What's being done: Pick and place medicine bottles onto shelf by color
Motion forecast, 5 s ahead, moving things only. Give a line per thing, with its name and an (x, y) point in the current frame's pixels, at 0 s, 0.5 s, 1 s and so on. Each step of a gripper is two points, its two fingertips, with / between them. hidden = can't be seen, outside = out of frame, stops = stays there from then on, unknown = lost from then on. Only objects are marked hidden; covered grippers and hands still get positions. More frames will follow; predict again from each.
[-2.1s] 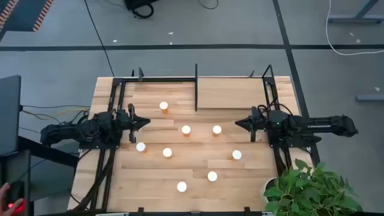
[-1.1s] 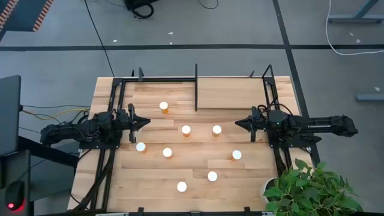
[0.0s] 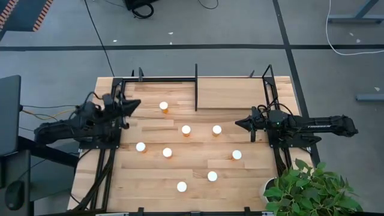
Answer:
orange pill bottle with white cap: (164, 107) (164, 107) (164, 107) (164, 107) (164, 107) (164, 107) (164, 107) (164, 107) (164, 106) (166, 98) (182, 79)
robot's left gripper: (142, 100)/(142, 101) (166, 96)/(167, 97) (181, 84)/(182, 85) (158, 98)/(167, 103) (159, 99)/(167, 108) (160, 101)/(168, 111) (160, 101)/(168, 111) (162, 102)/(167, 109) (161, 103)/(166, 109) (165, 94)/(170, 100) (175, 71)/(181, 78)
robot's right gripper: (235, 122)/(235, 122) (235, 121)/(235, 121) (238, 111)/(238, 111) stops

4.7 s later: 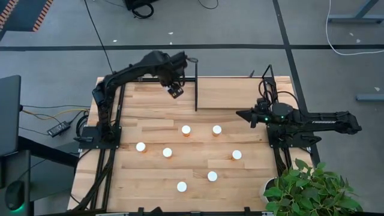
orange pill bottle with white cap: (169, 88) (191, 73) (206, 84) (214, 91) (214, 93) (213, 95) stops
robot's left gripper: (169, 84)/(174, 91) (184, 68)/(189, 75) (203, 77)/(207, 85) (209, 86)/(213, 94) (210, 88)/(212, 96) (212, 90)/(211, 98) (212, 93)/(210, 102) (213, 93)/(211, 102) (212, 91)/(210, 100) (210, 86)/(211, 96) (201, 99)/(202, 107)
robot's right gripper: (236, 112)/(236, 111) (236, 111)/(236, 111) (235, 119)/(235, 119) (253, 106)/(252, 105) (252, 99)/(252, 98) (241, 105)/(241, 105) (240, 106)/(240, 106) (241, 107)/(240, 107) (241, 107)/(240, 107) (241, 96)/(241, 95) (237, 102)/(238, 99)

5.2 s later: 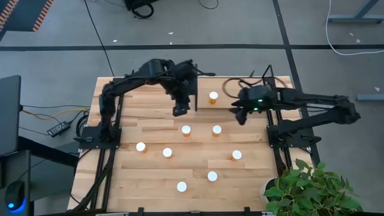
orange pill bottle with white cap: (213, 98) (213, 98) (213, 98) (213, 98) (213, 98) (213, 97) (210, 97) (208, 97) stops
robot's left gripper: (188, 102)/(188, 109) (174, 85)/(175, 89) (172, 92)/(173, 94) (171, 99)/(172, 101) (172, 98)/(173, 101) (173, 94)/(175, 96) stops
robot's right gripper: (228, 110)/(231, 105) (214, 98)/(221, 89) (214, 101)/(218, 91) (212, 103)/(214, 92) (212, 100)/(216, 89) (211, 100)/(215, 91) (210, 100)/(213, 94) (205, 101)/(209, 94) stops

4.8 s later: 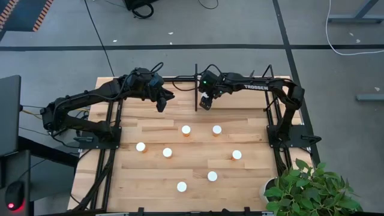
orange pill bottle with white cap: (217, 131) (217, 131) (217, 131) (217, 131) (217, 131) (217, 131) (216, 127) (217, 107) (218, 85) (215, 76) (209, 80)
robot's right gripper: (203, 101)/(207, 93) (211, 113)/(216, 105) (213, 134)/(219, 125) (212, 133)/(219, 124) (214, 136)/(222, 128) (213, 135)/(219, 129) (212, 134)/(218, 128) (211, 108)/(218, 104) (215, 85)/(222, 82) (209, 79)/(215, 75) (204, 80)/(210, 76)

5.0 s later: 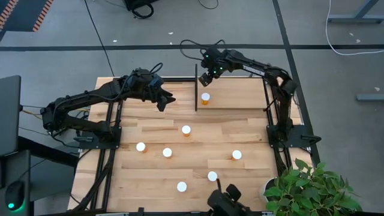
robot's left gripper: (173, 95)/(176, 100) (172, 94)/(175, 98) (171, 91)/(174, 95) (170, 91)/(174, 95) (170, 91)/(174, 95) (170, 90)/(173, 95) (167, 88)/(171, 93) (167, 90)/(171, 94) (170, 98)/(174, 102) stops
robot's right gripper: (204, 80)/(210, 76) (205, 83)/(210, 78) (205, 84)/(209, 79) (204, 86)/(209, 79) (202, 77)/(209, 71) (206, 93)/(215, 86) (219, 129)/(229, 122) (234, 152)/(244, 144) (229, 155)/(240, 147) (230, 159)/(241, 151) (232, 159)/(241, 153)

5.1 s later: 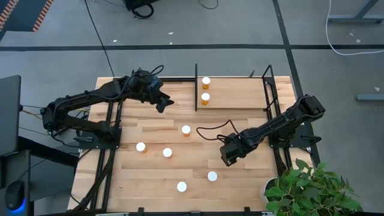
orange pill bottle with white cap: (236, 155) (235, 154) (230, 128) (225, 101) (220, 85) stops
robot's left gripper: (170, 98)/(174, 102) (170, 98)/(174, 102) (170, 98)/(174, 102) (169, 94)/(173, 99) (168, 91)/(172, 96) (168, 91)/(171, 96) (168, 91)/(172, 96) (168, 91)/(171, 96) (168, 91)/(171, 96) (167, 91)/(171, 96) (160, 100)/(164, 103)
robot's right gripper: (232, 159)/(241, 153) (232, 159)/(239, 154) (217, 131)/(223, 125) (221, 98)/(228, 94) (217, 87)/(223, 82) (219, 86)/(225, 81) (217, 85)/(224, 81) (217, 86)/(224, 81) (219, 82)/(226, 77) (208, 94)/(214, 87) (189, 113)/(195, 104)

